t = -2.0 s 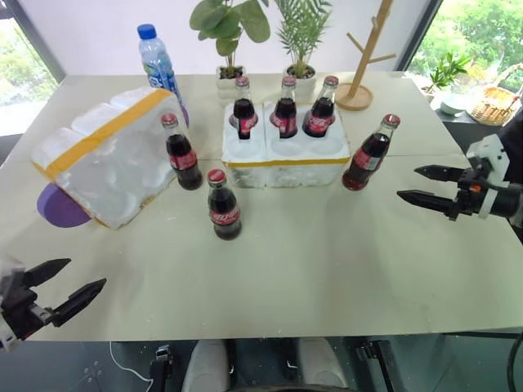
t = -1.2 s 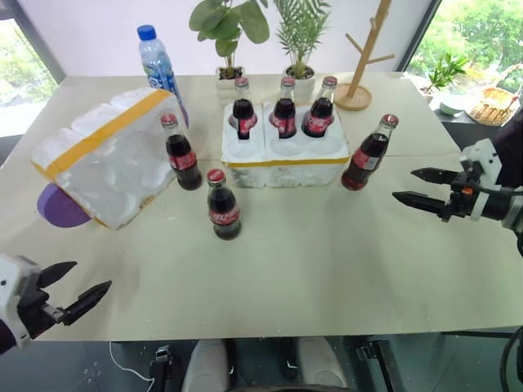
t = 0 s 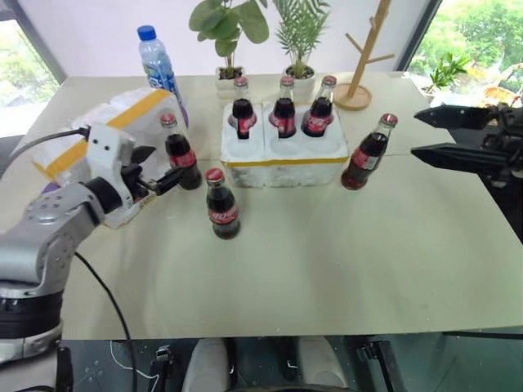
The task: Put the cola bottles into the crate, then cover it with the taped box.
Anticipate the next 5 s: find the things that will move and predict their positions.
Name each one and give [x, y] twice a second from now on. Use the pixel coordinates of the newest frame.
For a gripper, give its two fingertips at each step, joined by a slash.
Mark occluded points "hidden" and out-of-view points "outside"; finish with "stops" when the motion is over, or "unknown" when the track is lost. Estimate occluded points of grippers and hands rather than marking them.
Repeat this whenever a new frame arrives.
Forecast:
glass cola bottle: [182, 154] [182, 154] [182, 156] [192, 136] [249, 82] [275, 88] [283, 109] [294, 135] stops
white foam box with yellow tape: [112, 156] [112, 156] [113, 155] [121, 150] [123, 148] [123, 148] [121, 149] [120, 149] [122, 151] stops
left gripper: [156, 148]/[185, 169] [168, 146]/[197, 162] [172, 147]/[199, 161] [189, 130]/[210, 149] [248, 78]/[269, 94] [272, 86]/[296, 101] [279, 106]/[301, 122] [273, 110]/[290, 136] [243, 140]/[254, 172] [212, 170]/[218, 208] [228, 181]/[237, 218]
right gripper: [413, 116]/[409, 151] [407, 119]/[403, 156] [401, 122]/[398, 160] [398, 124]/[392, 162] [408, 133]/[395, 170] [422, 140]/[404, 174] [419, 140]/[400, 173] [404, 145]/[385, 179] [396, 147]/[381, 183] [387, 149]/[377, 187] [390, 149]/[379, 186]

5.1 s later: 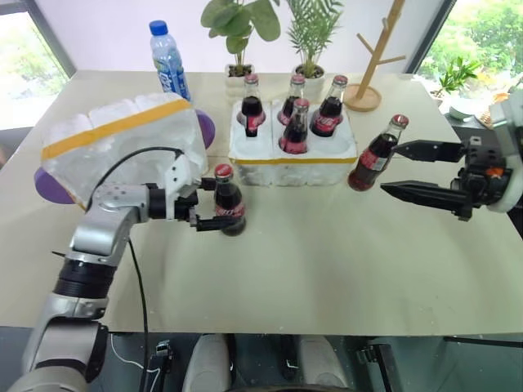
glass cola bottle: [295, 137] [297, 138] [297, 138] [296, 138] [295, 138] [293, 138] [288, 137] [283, 136] [291, 137] [291, 137] [286, 137]
glass cola bottle: [230, 203] [237, 137] [247, 115] [252, 122] [251, 130] [251, 139] [244, 138] [240, 138] [247, 137] [248, 137] [242, 138]
glass cola bottle: [376, 155] [378, 156] [378, 156] [377, 156] [376, 155] [374, 155] [382, 104] [387, 60] [359, 97] [339, 125] [327, 136]
white foam box with yellow tape: [124, 154] [126, 152] [126, 152] [125, 152] [124, 153] [123, 154] [117, 157] [113, 159] [119, 155] [120, 155] [114, 158]
left gripper: [231, 184]/[240, 220] [244, 133]/[261, 154] [246, 115]/[269, 126] [248, 120]/[271, 138] [252, 132]/[268, 157] [256, 143]/[266, 177] [253, 140]/[264, 174] [248, 137]/[261, 170] [244, 132]/[258, 165] [221, 117]/[235, 152] [140, 99]/[154, 139]
right gripper: [391, 149]/[380, 185] [388, 151]/[376, 188] [388, 150]/[375, 186] [384, 153]/[369, 182] [379, 153]/[361, 175] [373, 153]/[354, 167] [374, 105]/[354, 117] [372, 66]/[351, 77] [350, 104]/[330, 114] [352, 111]/[331, 126] [384, 90]/[362, 115]

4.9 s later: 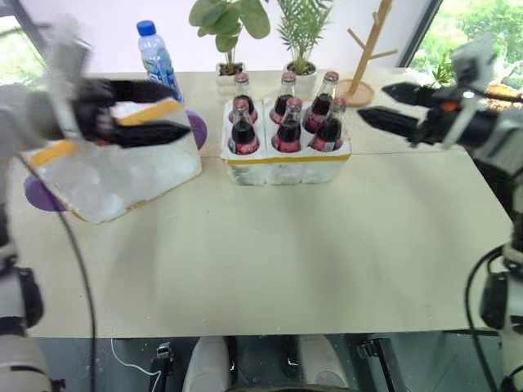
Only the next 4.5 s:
white foam box with yellow tape: [115, 157] [116, 157] [121, 155] [111, 158] [114, 137] [110, 39] [274, 56] [297, 77] [297, 107] [292, 109]
left gripper: [177, 92]/[192, 130] [44, 134]/[54, 174] [9, 180]/[17, 207] [49, 186]/[61, 207] [57, 162]/[65, 176] [54, 54]/[62, 69] [184, 40]/[188, 56] [217, 56]/[220, 72] [224, 86]/[224, 106] [127, 89]/[158, 118]
right gripper: [381, 89]/[356, 112] [383, 91]/[368, 121] [370, 95]/[358, 125] [385, 106]/[370, 133] [393, 118]/[377, 145] [409, 130]/[389, 154] [416, 143]/[395, 163] [418, 142]/[396, 161] [413, 147]/[392, 165] [409, 158]/[389, 174]

